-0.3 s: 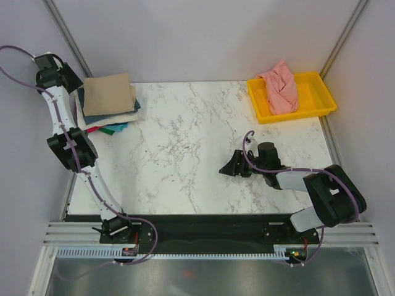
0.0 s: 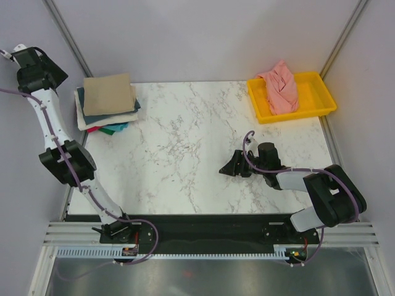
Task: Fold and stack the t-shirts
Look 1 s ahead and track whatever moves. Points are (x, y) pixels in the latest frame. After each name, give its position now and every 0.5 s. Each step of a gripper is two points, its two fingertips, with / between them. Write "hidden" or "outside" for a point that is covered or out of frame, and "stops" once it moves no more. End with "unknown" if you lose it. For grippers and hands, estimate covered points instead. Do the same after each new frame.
robot's left gripper: (50, 87)/(62, 76) (96, 109)/(110, 100) (131, 156)/(148, 150)

